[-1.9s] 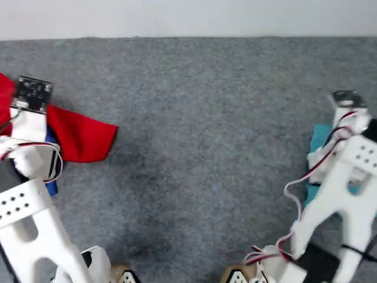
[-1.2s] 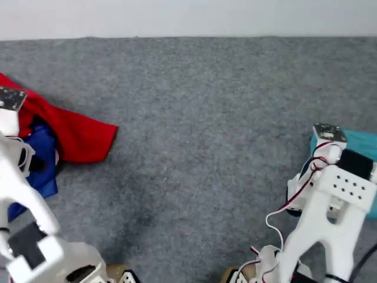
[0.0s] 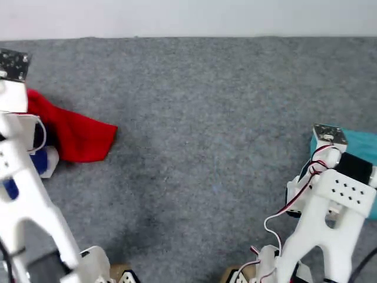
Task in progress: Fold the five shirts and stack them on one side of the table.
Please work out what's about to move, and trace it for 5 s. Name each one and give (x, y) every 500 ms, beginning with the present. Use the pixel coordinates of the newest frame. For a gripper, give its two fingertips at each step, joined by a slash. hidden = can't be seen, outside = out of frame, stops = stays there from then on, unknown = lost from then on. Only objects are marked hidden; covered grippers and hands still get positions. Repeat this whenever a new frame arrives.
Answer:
blue shirt: (19, 152) (32, 129) (130, 134) (181, 180) (169, 199) (171, 192) (173, 204) (172, 202) stops
left gripper: (25, 133)/(31, 134) (21, 83)/(29, 83) (66, 59)/(87, 62) (154, 105)/(170, 115) (148, 133)/(156, 140) (174, 107)/(190, 124) (140, 109)/(164, 114) (92, 129)/(112, 134) (54, 146)/(71, 151) (55, 149)/(72, 154) (56, 150)/(72, 154)
right gripper: (292, 213)/(307, 215) (292, 213)/(307, 215) (292, 213)/(307, 215) (292, 213)/(307, 215) (292, 213)/(307, 215) (292, 213)/(307, 215) (268, 206)/(285, 203) (231, 218)/(248, 206) (198, 227)/(215, 208) (189, 224)/(205, 206) (195, 214)/(203, 206)

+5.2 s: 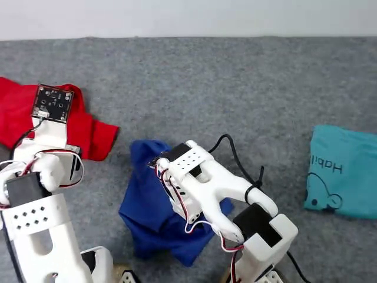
blue shirt: (171, 201) (172, 201) (181, 203) (197, 199) (198, 199) (199, 199) (204, 182) (204, 139) (193, 165) (191, 177) (193, 180)
left gripper: (56, 150)/(72, 154) (56, 150)/(72, 154) (88, 140)/(108, 146) (106, 137)/(128, 143) (133, 148)/(149, 153) (160, 160)/(170, 164) (167, 142)/(174, 145) (136, 89)/(143, 93) (121, 138)/(135, 150) (132, 149)/(151, 160) (146, 153)/(164, 159)
right gripper: (197, 211)/(203, 207) (217, 205)/(223, 200) (257, 186)/(263, 180) (299, 190)/(305, 184) (300, 189)/(306, 183) (300, 188)/(306, 182) (323, 159)/(330, 154) (342, 114)/(349, 108) (318, 138)/(328, 129) (298, 165)/(310, 156) (291, 180)/(301, 173)

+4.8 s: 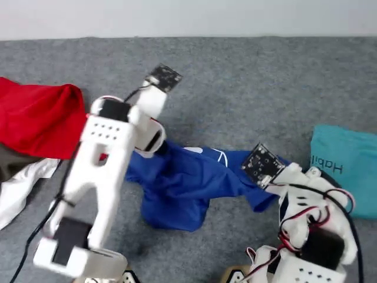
blue shirt: (192, 180) (194, 180) (187, 177) (180, 175) (180, 175) (181, 174) (181, 174) (181, 174) (181, 167) (180, 158) (180, 149)
left gripper: (141, 147)/(163, 154) (153, 162)/(166, 167) (125, 157)/(138, 163) (98, 153)/(109, 159) (130, 139)/(147, 142) (138, 136)/(153, 138) (140, 134)/(151, 136) (142, 132)/(149, 135) (127, 114)/(134, 117) (108, 91)/(114, 94) (88, 68)/(95, 72)
right gripper: (289, 179)/(300, 172) (293, 183)/(303, 176) (296, 180)/(305, 173) (298, 177)/(306, 170) (298, 177)/(306, 170) (298, 176)/(306, 170) (299, 175)/(307, 169) (299, 175)/(307, 169) (296, 149)/(304, 143) (292, 117)/(299, 110) (288, 84)/(295, 77)

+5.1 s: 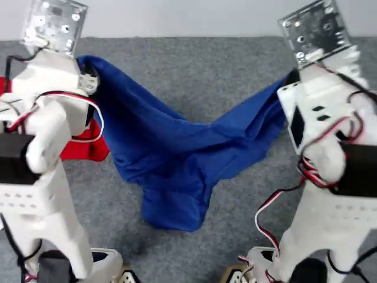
blue shirt: (180, 147) (161, 155) (149, 160) (144, 163) (144, 163) (143, 163) (143, 163) (146, 162) stops
left gripper: (84, 64)/(91, 67) (82, 77)/(89, 80) (79, 96)/(86, 99) (75, 125)/(82, 127) (75, 125)/(82, 127) (75, 125)/(82, 127) (75, 125)/(82, 127) (76, 126)/(82, 128) (76, 126)/(82, 129) (77, 128)/(83, 130) (78, 130)/(85, 132)
right gripper: (287, 78)/(295, 71) (279, 83)/(298, 71) (246, 115)/(270, 100) (176, 190)/(193, 172) (163, 198)/(179, 182) (155, 202)/(168, 189) (164, 191)/(171, 185) (180, 176)/(190, 167) (180, 183)/(194, 171) (178, 190)/(192, 176) (173, 189)/(184, 179)

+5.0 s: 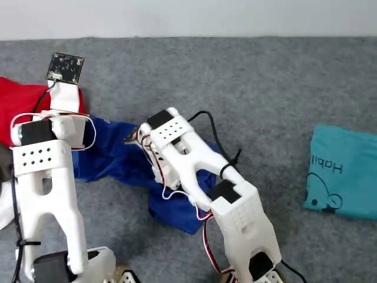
blue shirt: (147, 163) (147, 163) (150, 161) (152, 156) (167, 141) (190, 116) (192, 108) (197, 165) (199, 165) (200, 141) (201, 144)
left gripper: (78, 130)/(85, 132) (78, 130)/(85, 132) (78, 130)/(85, 132) (75, 121)/(81, 124) (72, 92)/(79, 95) (64, 61)/(72, 63) (34, 57)/(45, 58) (7, 101)/(19, 99) (100, 106)/(107, 111) (118, 72)/(125, 77) (118, 95)/(124, 99)
right gripper: (173, 189)/(184, 179) (175, 186)/(181, 181) (193, 157)/(199, 152) (216, 129)/(222, 124) (253, 94)/(260, 88) (304, 45)/(313, 40) (351, 24)/(359, 20) (374, 115)/(376, 104) (304, 84)/(312, 78) (277, 47)/(285, 41) (276, 77)/(283, 72)

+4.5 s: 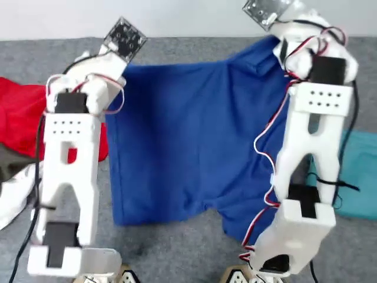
blue shirt: (200, 141) (201, 144) (202, 147) (203, 149) (204, 154) (204, 155) stops
left gripper: (118, 72)/(125, 77) (118, 95)/(124, 99) (118, 118)/(124, 121) (118, 140)/(124, 143) (115, 148)/(121, 150) (113, 162)/(119, 165) (102, 156)/(115, 163) (108, 156)/(120, 162) (102, 170)/(111, 174) (103, 158)/(113, 163) (144, 145)/(156, 151)
right gripper: (277, 47)/(285, 41) (276, 77)/(283, 72) (275, 108)/(281, 103) (273, 138)/(280, 134) (267, 172)/(274, 169) (266, 181)/(278, 177) (269, 174)/(283, 168) (256, 166)/(268, 161) (255, 173)/(267, 169) (267, 166)/(279, 162) (285, 152)/(299, 147)

